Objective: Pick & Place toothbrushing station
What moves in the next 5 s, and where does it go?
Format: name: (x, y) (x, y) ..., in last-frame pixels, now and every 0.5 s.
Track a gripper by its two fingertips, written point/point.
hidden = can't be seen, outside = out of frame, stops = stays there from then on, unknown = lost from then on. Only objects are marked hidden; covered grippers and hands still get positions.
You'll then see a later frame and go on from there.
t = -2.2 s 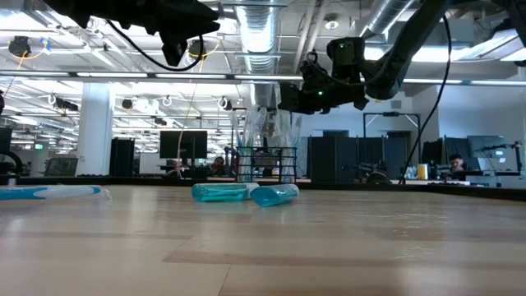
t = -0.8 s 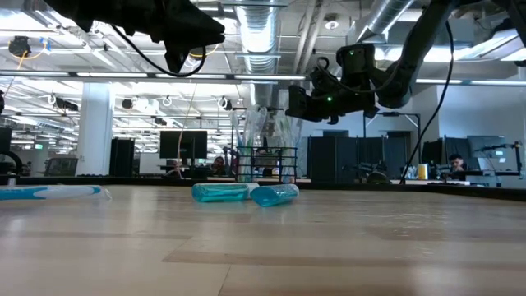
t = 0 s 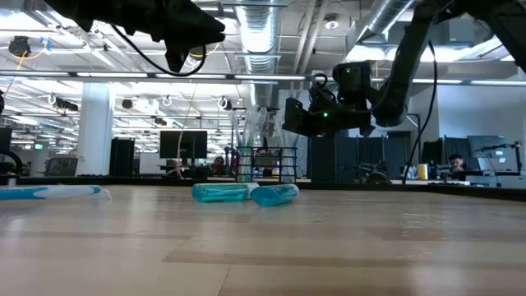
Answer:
robot's left gripper: (224, 37)/(223, 30) (224, 37)/(223, 30) (224, 37)/(223, 30) (224, 38)/(223, 30) (223, 39)/(223, 32) (189, 80)/(189, 73) (118, 94)/(120, 84) (20, 119)/(24, 110) outside outside outside
robot's right gripper: (283, 127)/(283, 127) (283, 128)/(283, 128) (280, 128)/(285, 130) (280, 114)/(289, 118) (287, 88)/(295, 91) (286, 85)/(292, 88) (279, 94)/(285, 95) (273, 90)/(277, 91) (274, 92)/(277, 93) stops

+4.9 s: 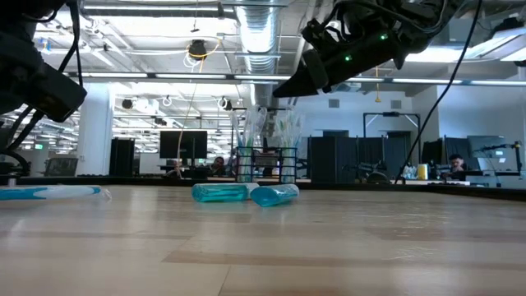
wrapped blue and white toothbrush: (46, 192) (38, 190) (41, 177) (62, 150) (118, 84) (181, 61) (213, 45) (230, 41) (244, 38) (245, 40) (247, 49)
robot's left gripper: outside outside outside outside (118, 83)/(118, 83) (181, 63)/(181, 63) (216, 38)/(216, 38) (238, 31)/(238, 31) (237, 24)/(237, 24) stops
robot's right gripper: (274, 95)/(277, 95) (275, 97)/(278, 98) (275, 98)/(278, 98) (274, 97)/(277, 97) (268, 81)/(269, 80) (262, 37)/(262, 33) (264, 17)/(264, 10) (265, 23)/(264, 15) (235, 32)/(237, 22) (238, 35)/(238, 33) (238, 37)/(238, 36)

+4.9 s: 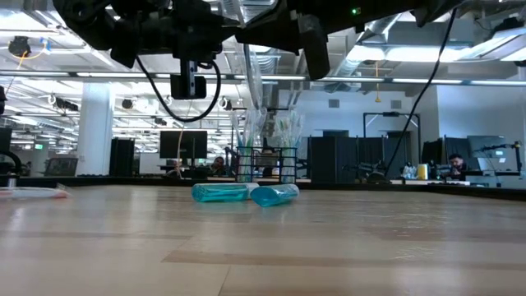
wrapped blue and white toothbrush: (247, 49) (252, 49) (264, 50) (272, 59) (279, 76) (286, 93) (289, 99) (288, 98) (286, 93) (290, 101) (289, 111)
robot's left gripper: (237, 28)/(237, 25) (235, 16)/(235, 12) (234, 20)/(234, 17) (231, 12)/(230, 10) (235, 9)/(234, 7) (240, 12)/(239, 11) stops
robot's right gripper: (238, 37)/(238, 37) (242, 38)/(242, 38) (257, 36)/(257, 36) (260, 48)/(260, 48) (268, 64)/(268, 64) (282, 79)/(282, 79) (285, 86)/(285, 86) (284, 81)/(284, 81) (284, 76)/(284, 76) (286, 83)/(286, 83) (286, 95)/(287, 95)

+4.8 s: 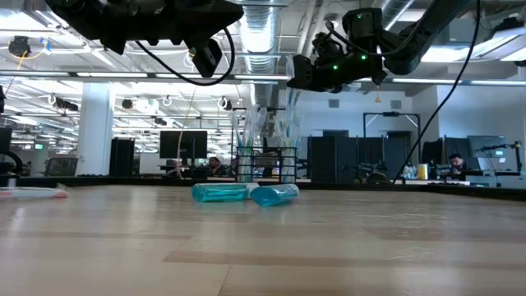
wrapped blue and white toothbrush: (291, 103) (287, 123) (288, 140) (287, 141) stops
robot's left gripper: (241, 13)/(240, 12) (241, 14)/(240, 12) (242, 16)/(242, 15) (242, 16)/(242, 15) (242, 17)/(241, 16) (242, 17)/(241, 16) (237, 43)/(236, 42) (231, 61)/(230, 60) (232, 63)/(231, 61) (221, 113)/(222, 99) (224, 162)/(227, 154)
robot's right gripper: (288, 86)/(289, 86) (283, 108)/(283, 108) (285, 122)/(285, 122) (282, 132)/(284, 132) (281, 127)/(285, 128) (278, 110)/(286, 111) (283, 97)/(291, 99) (287, 109)/(291, 110) (297, 121)/(297, 121) stops

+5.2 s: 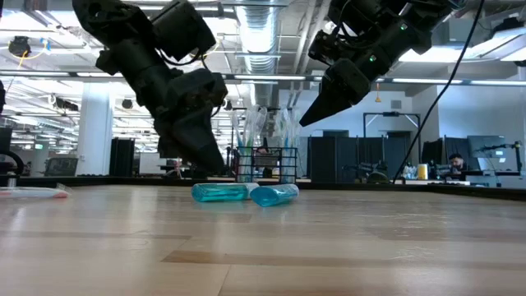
teal mouthwash bottle: (225, 192) (225, 192) (225, 192) (227, 192) (230, 181) (237, 146) (242, 102) (239, 64) (238, 30) (241, 14) (253, 16)
robot's left gripper: (216, 171)/(220, 166) (209, 181)/(214, 174) (201, 192)/(210, 183) (202, 210)/(211, 204) (204, 203)/(208, 200) (226, 152)/(230, 147) (225, 105)/(229, 102) (228, 59)/(231, 54) (232, 42)/(234, 37) (234, 26)/(237, 20) (248, 30)/(250, 25)
robot's right gripper: (301, 124)/(301, 124) (301, 124)/(301, 124) (303, 126)/(303, 126) (303, 126)/(303, 126) (303, 126)/(303, 126) (293, 114)/(294, 117) (273, 79)/(274, 85) (260, 38)/(262, 48) (258, 11)/(259, 23) outside/(259, 11) outside/(259, 1)

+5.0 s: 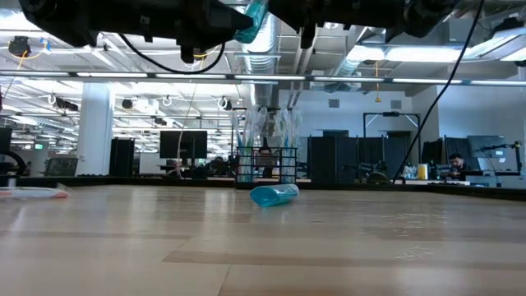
teal mouthwash bottle: (253, 16) (264, 17) (266, 15) (266, 17) (266, 25) (266, 51) (262, 94) (270, 108) (270, 117) (267, 128) (267, 130)
robot's left gripper: (248, 30)/(250, 25) (259, 30)/(262, 25) (261, 28)/(264, 22) (257, 34)/(262, 25) (252, 39)/(259, 31) (229, 49)/(234, 41) stops
robot's right gripper: outside/(259, 1) outside outside outside outside/(261, 3) (262, 28)/(263, 34) (252, 76)/(255, 80) (262, 92)/(266, 95) (266, 95)/(270, 98) (256, 110)/(261, 112) (261, 115)/(265, 117)

